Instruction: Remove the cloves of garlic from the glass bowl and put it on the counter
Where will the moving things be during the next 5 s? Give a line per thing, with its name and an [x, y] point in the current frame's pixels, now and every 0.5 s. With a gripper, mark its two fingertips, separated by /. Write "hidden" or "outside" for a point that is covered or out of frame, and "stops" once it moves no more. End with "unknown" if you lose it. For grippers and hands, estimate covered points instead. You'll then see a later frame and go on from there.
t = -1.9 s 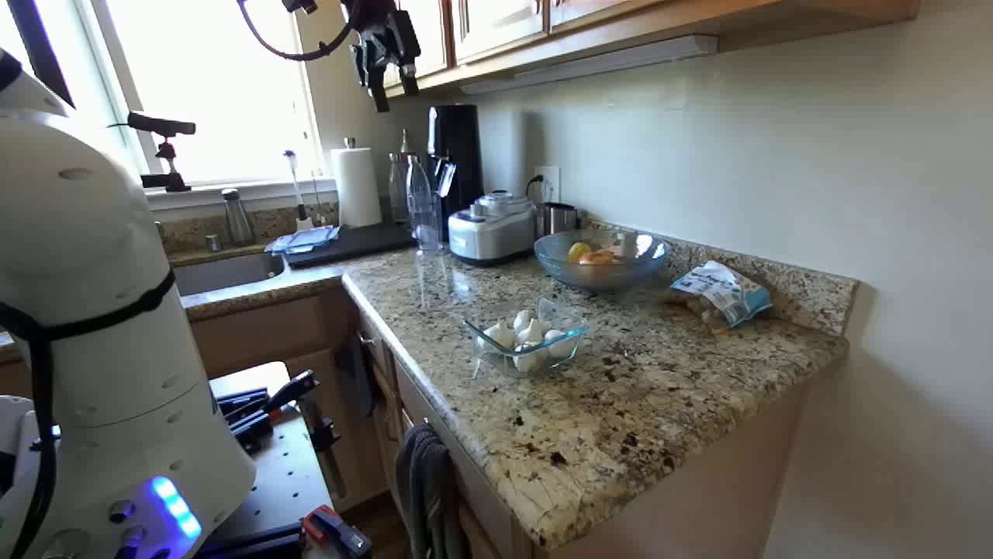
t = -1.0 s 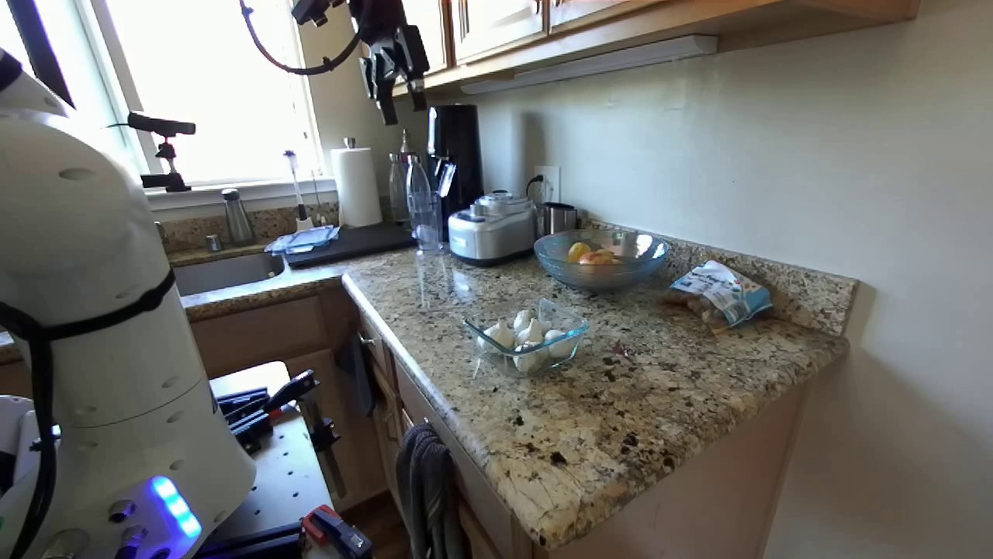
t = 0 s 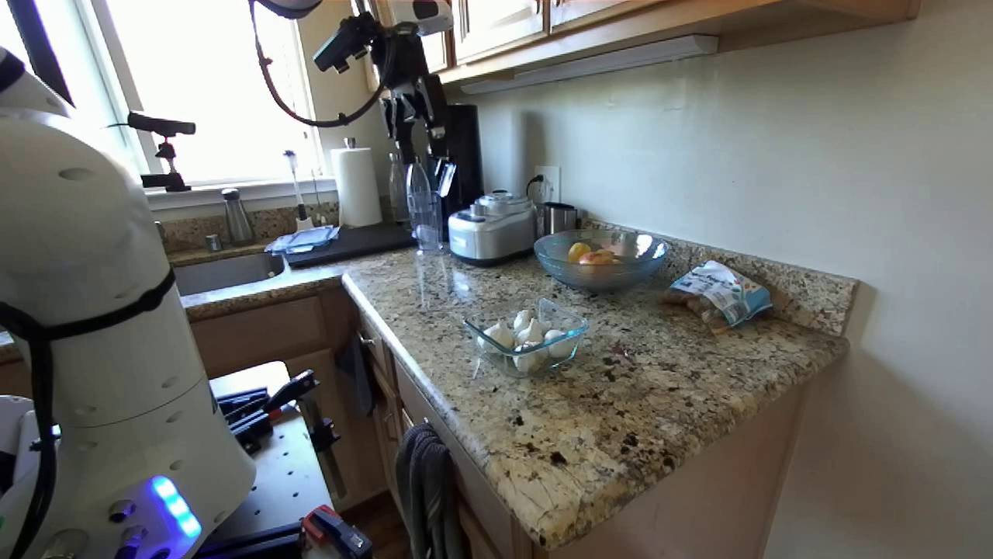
gripper: [440, 155]/[413, 163] [469, 188]/[443, 188] [493, 238]/[468, 233] [500, 266]/[480, 258] [500, 266]/[480, 258] [507, 290]/[491, 281] [521, 318]/[508, 303] [536, 332]/[522, 314] [546, 336]/[532, 320] [546, 339]/[539, 331] [547, 333]/[545, 330]

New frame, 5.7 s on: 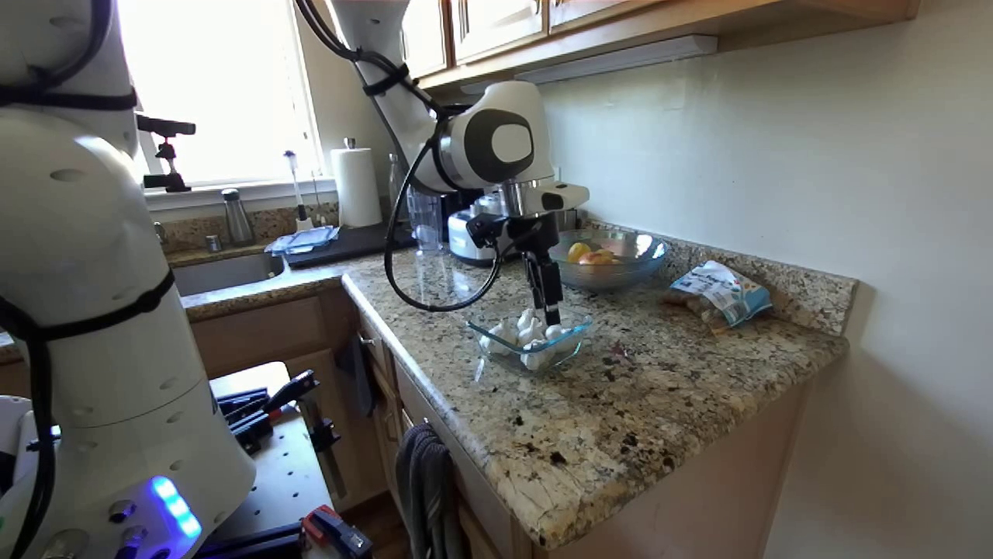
gripper: [553, 322]/[542, 307] [538, 328]/[526, 310] [537, 329]/[528, 315] [538, 334]/[529, 319] [535, 332]/[533, 327] [537, 327]/[536, 325] [537, 310]/[536, 308] [529, 285]/[526, 282] [514, 300]/[502, 288] [513, 321]/[499, 303] [512, 337]/[504, 317]

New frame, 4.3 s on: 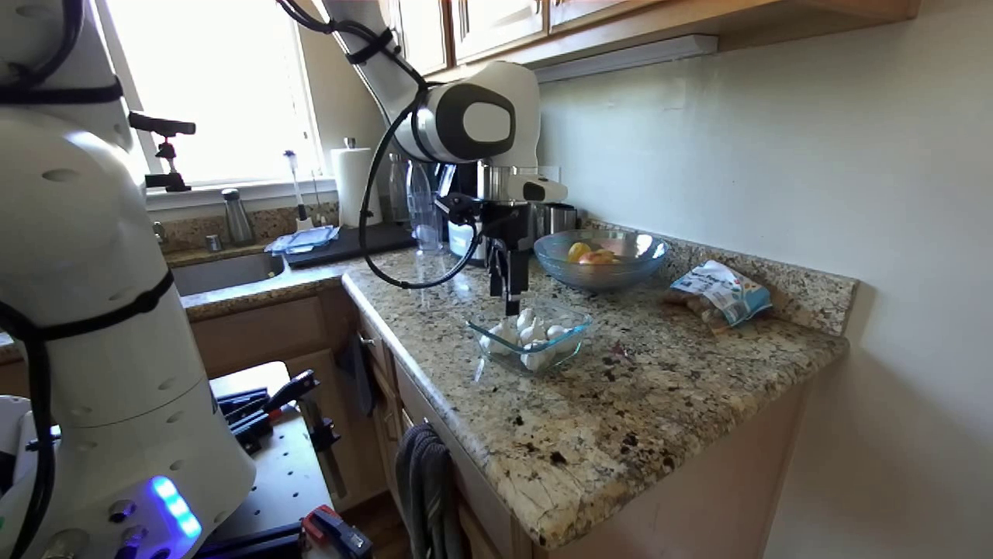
gripper: [512, 313]/[497, 296] [515, 333]/[504, 313] [510, 341]/[505, 321] [508, 344]/[505, 323] [510, 354]/[508, 331] [513, 351]/[512, 337] [519, 346]/[519, 344] [529, 328]/[529, 326] [534, 305]/[533, 303] [523, 272]/[522, 270] [530, 286]/[526, 275]

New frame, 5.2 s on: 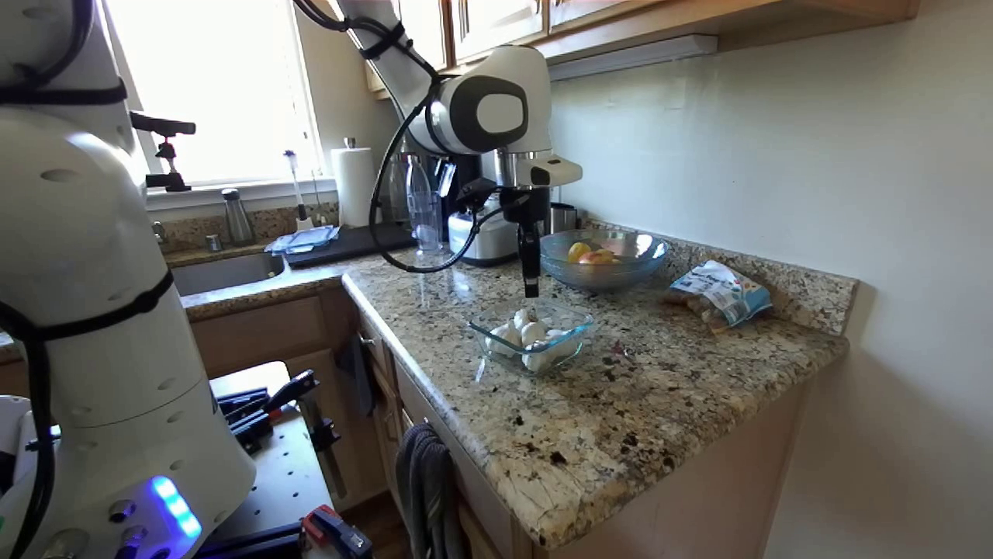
white garlic bulb with pointed stem: [534, 332] [534, 332] [534, 332] [534, 332] [535, 333] [535, 334] [535, 334] [533, 333] [520, 304] [507, 274] [494, 263]
gripper: [533, 295]/[530, 281] [526, 319]/[536, 300] [524, 322]/[536, 304] [514, 335]/[536, 317] [527, 340]/[550, 319] [523, 345]/[550, 326] [525, 348]/[542, 336] [526, 347]/[540, 338] [530, 326]/[544, 316] [519, 281]/[529, 270] [489, 268]/[494, 258]

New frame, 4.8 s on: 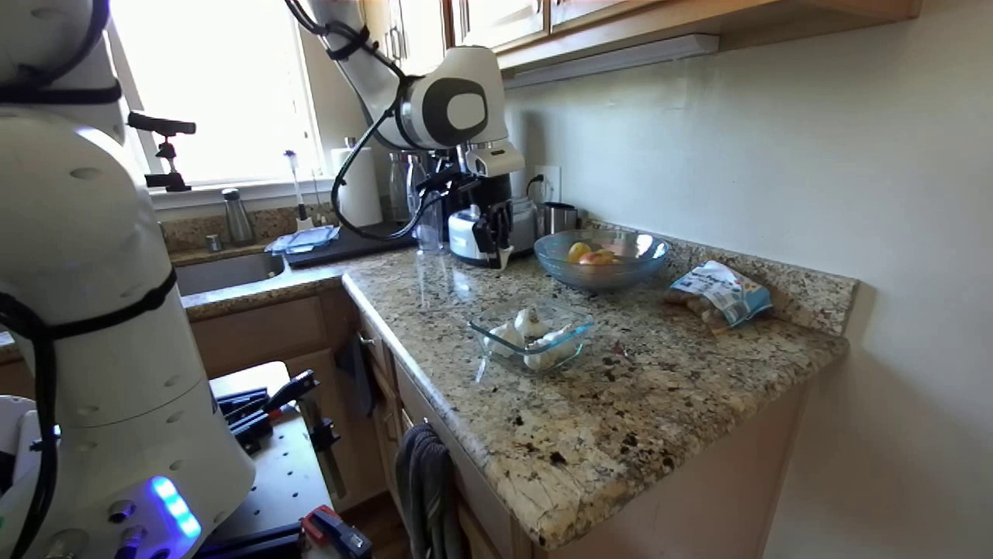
white garlic bulb with pointed stem: [500, 256] [487, 274] [478, 292] [462, 298] stops
gripper: [497, 267]/[504, 257] [490, 285]/[492, 277] [488, 298]/[490, 289] [492, 278]/[494, 263] [511, 263]/[515, 248] [534, 285]/[540, 269] [534, 316]/[540, 297] [525, 330]/[531, 309] [534, 341]/[535, 315] [535, 344]/[535, 318] [532, 341]/[533, 327]

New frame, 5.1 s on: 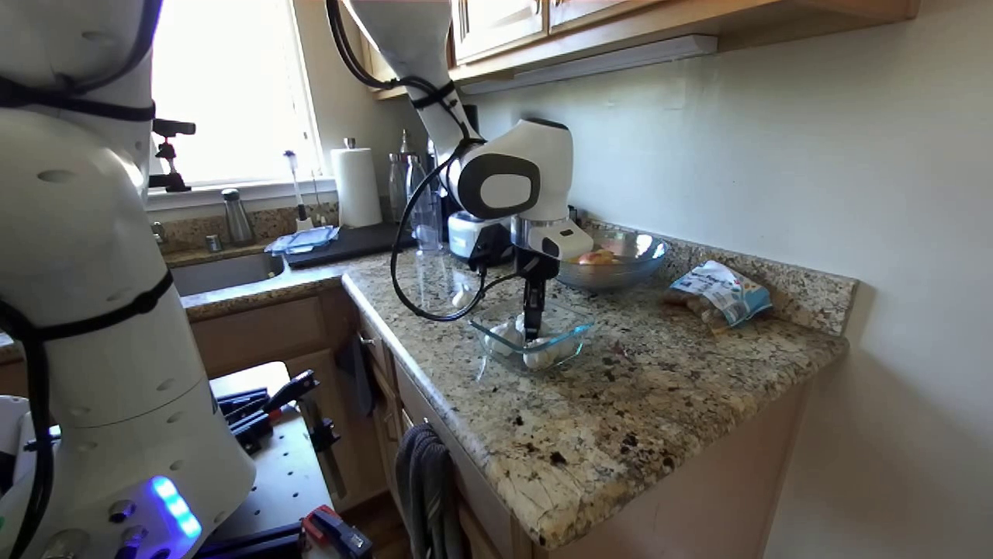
white garlic bulb: [527, 326] [530, 319] [527, 286] [491, 267] [477, 276] [480, 294] stops
gripper: [532, 340]/[533, 328] [537, 333]/[537, 322] [535, 300]/[534, 290] [497, 274]/[495, 267] [480, 284]/[477, 277] [490, 306]/[485, 298] [497, 282]/[486, 267] [514, 271]/[504, 257] [527, 296]/[522, 283] [522, 346]/[526, 332] [524, 352]/[528, 339]

